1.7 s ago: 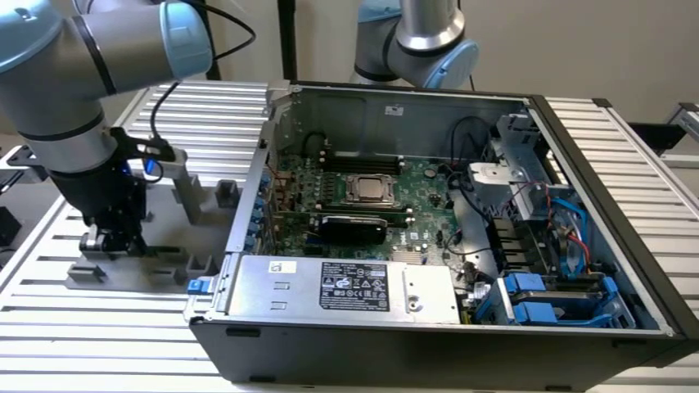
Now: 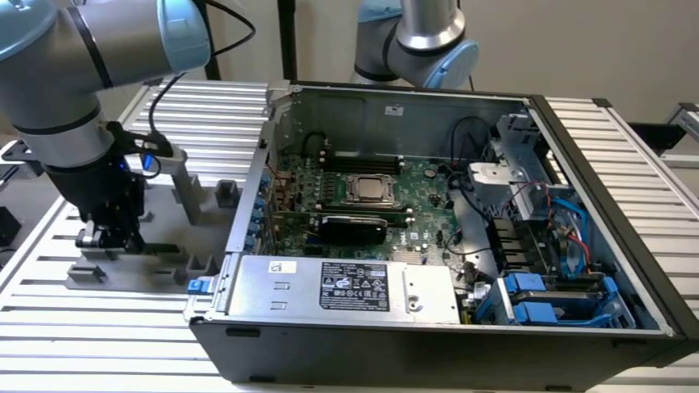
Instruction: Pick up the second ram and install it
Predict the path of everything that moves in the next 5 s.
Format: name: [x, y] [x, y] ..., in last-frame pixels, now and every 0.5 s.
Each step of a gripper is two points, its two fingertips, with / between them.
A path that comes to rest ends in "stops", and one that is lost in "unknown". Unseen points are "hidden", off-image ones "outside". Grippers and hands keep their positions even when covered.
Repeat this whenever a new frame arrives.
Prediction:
green RAM stick: [129, 248] [127, 245] [123, 237] [119, 227] [115, 217] [112, 206] [111, 193] [120, 180] [132, 168] [148, 157] [166, 148]
gripper: [138, 260]/[138, 260] [136, 257]/[136, 257] [133, 251]/[133, 251] [128, 241]/[128, 241] [125, 230]/[125, 230] [124, 218]/[124, 218] [126, 205]/[126, 205] [135, 190]/[135, 190] [153, 174]/[153, 174] [172, 159]/[172, 159] [193, 147]/[193, 147]

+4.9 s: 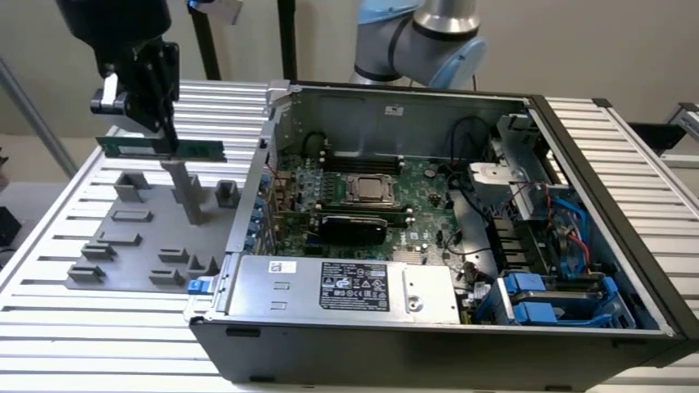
green RAM stick: [162, 148] [181, 146] [202, 144] [224, 144] [246, 144] [267, 145] [288, 145] [310, 146] [330, 146] [345, 146] [356, 145]
gripper: [189, 149]/[189, 149] [211, 144]/[211, 144] [234, 140]/[234, 140] [256, 138]/[256, 138] [277, 136]/[277, 136] [298, 135]/[298, 135] [317, 133]/[317, 133] [337, 132]/[337, 132] [354, 131]/[354, 131] [367, 130]/[367, 130] [373, 127]/[373, 127]

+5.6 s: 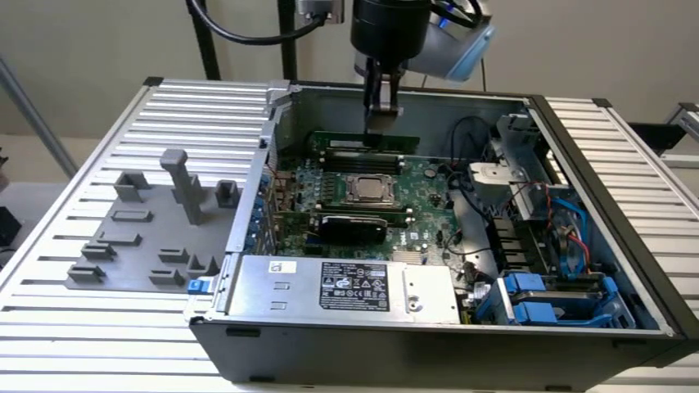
green RAM stick: [366, 143] [371, 145] [373, 146] [373, 147] [373, 150] [372, 152] [372, 154] [372, 155] [371, 157] [371, 160] [369, 165]
gripper: [377, 124]/[377, 124] [380, 125]/[380, 125] [380, 126]/[380, 126] [378, 127]/[378, 127] [377, 131]/[377, 131] [377, 131]/[377, 131] [377, 131]/[377, 131] [377, 131]/[377, 131] [376, 135]/[376, 135] [375, 139]/[375, 139] [371, 144]/[371, 144]

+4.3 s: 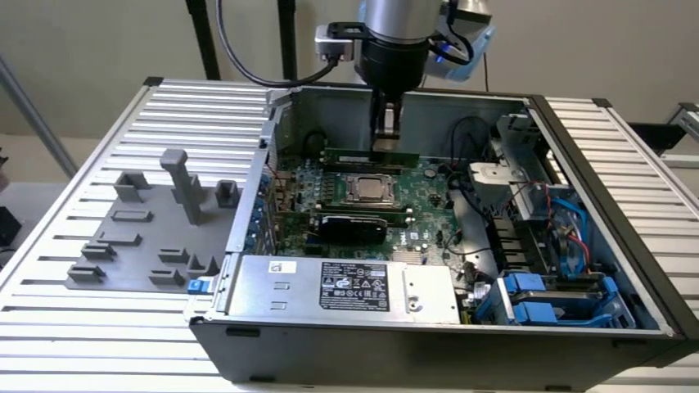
green RAM stick: [371, 158] [370, 163] [368, 168] [367, 172] [367, 176] [366, 181] [366, 185] [366, 189] [366, 193] stops
gripper: [376, 138]/[376, 138] [372, 142]/[372, 142] [370, 147]/[370, 147] [369, 151]/[369, 151] [368, 155]/[368, 155] [368, 159]/[368, 159] [368, 164]/[368, 164] [367, 168]/[367, 168] stops

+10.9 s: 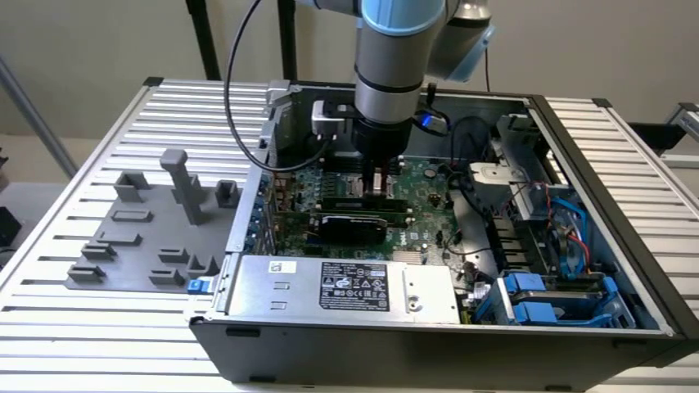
gripper: [365, 183]/[365, 183] [365, 183]/[365, 183] [365, 183]/[365, 183] [361, 160]/[373, 198] [361, 158]/[373, 195] [362, 152]/[375, 190] [367, 174]/[367, 174] stops

